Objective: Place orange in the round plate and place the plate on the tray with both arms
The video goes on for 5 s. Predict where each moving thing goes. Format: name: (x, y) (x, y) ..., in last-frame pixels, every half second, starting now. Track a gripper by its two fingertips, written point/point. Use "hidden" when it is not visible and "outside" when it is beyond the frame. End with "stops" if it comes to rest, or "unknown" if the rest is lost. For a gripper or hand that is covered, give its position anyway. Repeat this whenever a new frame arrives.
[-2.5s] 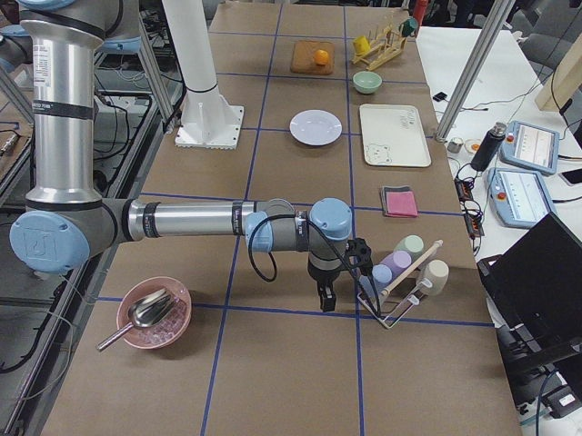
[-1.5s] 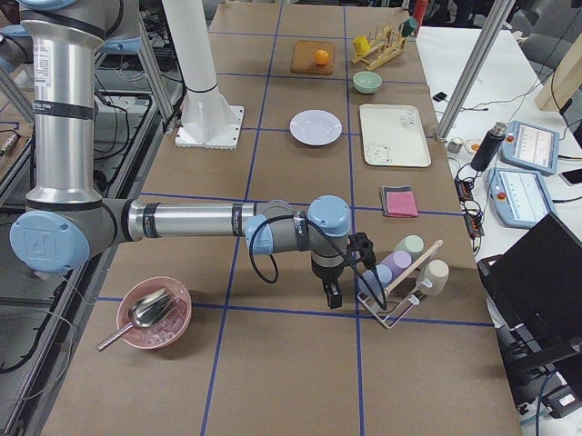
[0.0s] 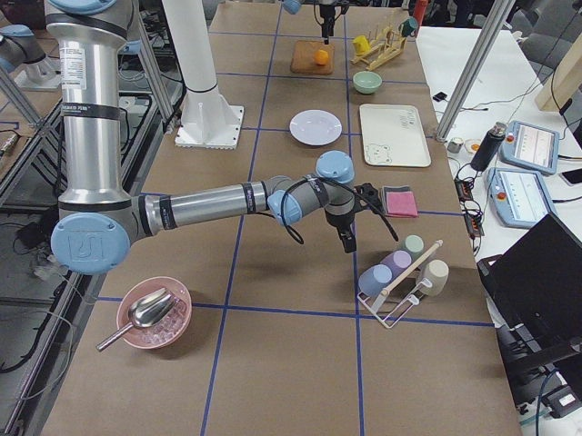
orange: (321, 57) (321, 57) (321, 57) (322, 57) (325, 58) (329, 64) (317, 98) (309, 121) (308, 125) stops
robot's left gripper: (331, 39)/(327, 47) (327, 49)/(322, 57) (325, 53)/(320, 61) (323, 56)/(318, 65) (324, 58)/(319, 65) (328, 70)/(325, 77) (317, 99)/(315, 107) (309, 123)/(307, 133) (313, 127)/(311, 137) (329, 118)/(329, 129) (343, 105)/(345, 116)
robot's right gripper: (338, 226)/(348, 250) (338, 226)/(348, 250) (338, 226)/(349, 250) (338, 226)/(349, 250) (338, 226)/(348, 250) (336, 229)/(347, 253) (332, 235)/(341, 260) (328, 239)/(336, 264) (326, 239)/(335, 264) (325, 240)/(333, 265) (318, 241)/(325, 266)

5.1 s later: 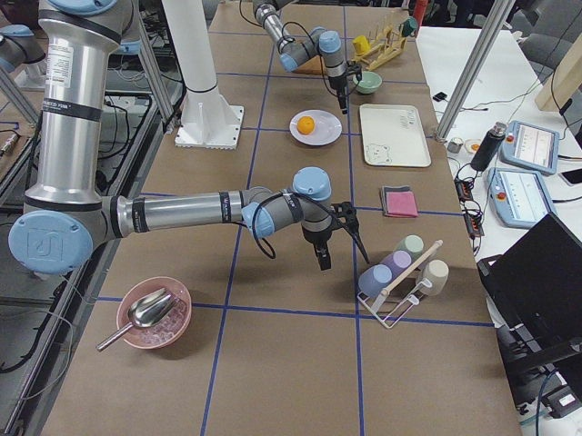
robot's left gripper: (344, 104)/(345, 115) (344, 95)/(343, 106) (341, 71)/(337, 81) (344, 26)/(339, 36) (340, 13)/(335, 21) (339, 9)/(335, 16) (337, 7)/(334, 13) (335, 8)/(332, 14) (332, 9)/(330, 14) stops
robot's right gripper: (317, 241)/(325, 267) (324, 244)/(332, 269) (320, 260)/(324, 287) (316, 267)/(319, 296) (338, 193)/(332, 221) (340, 148)/(327, 172) (330, 124)/(317, 145) (311, 125)/(300, 143) (306, 133)/(296, 148) (306, 141)/(297, 154) (305, 141)/(298, 151)

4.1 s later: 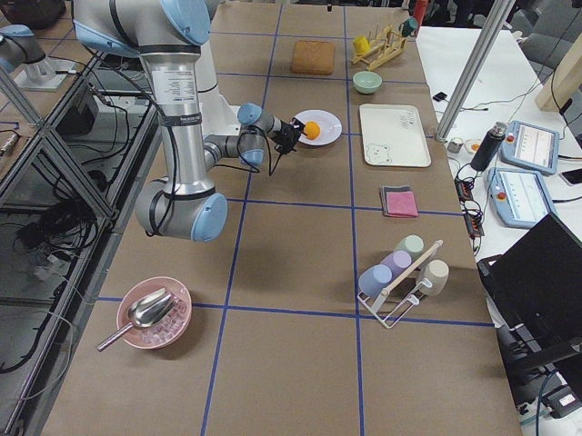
orange: (311, 130) (311, 130) (310, 131) (310, 131) (309, 132) (314, 130) (322, 127) (330, 123) (338, 118) (346, 113) (375, 117)
round white plate: (316, 127) (316, 127) (316, 127) (316, 127) (316, 126) (318, 125) (320, 125) (325, 123) (333, 119) (341, 114) (368, 117)
robot's right gripper: (306, 136)/(296, 150) (305, 141)/(297, 154) (304, 140)/(299, 149) (304, 138)/(299, 146) (303, 140)/(300, 145) (305, 138)/(304, 141) (309, 134)/(307, 135) (313, 138)/(312, 139) (320, 128)/(319, 129) (332, 122)/(331, 123) (362, 123)/(362, 124)

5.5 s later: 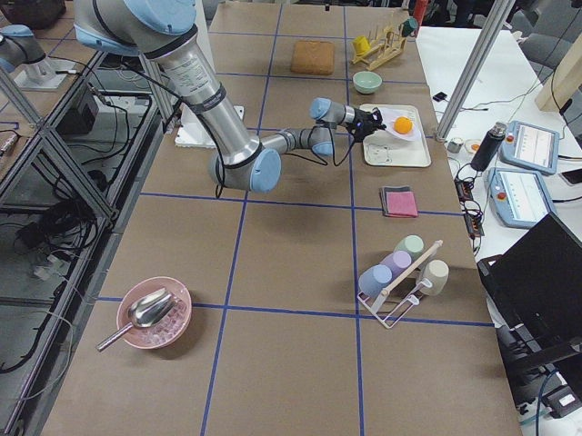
robot's left gripper: (329, 8)/(327, 14) (330, 8)/(327, 14) (330, 8)/(327, 14) (330, 8)/(327, 14) (327, 4)/(326, 10) outside outside stops
robot's right gripper: (385, 128)/(384, 129) (392, 131)/(388, 136) (380, 122)/(369, 142) (384, 133)/(378, 153) (391, 176)/(393, 197) (376, 217)/(383, 242) (339, 251)/(345, 279) (318, 270)/(319, 301) (305, 288)/(310, 319) (306, 287)/(312, 318) (305, 283)/(311, 315)

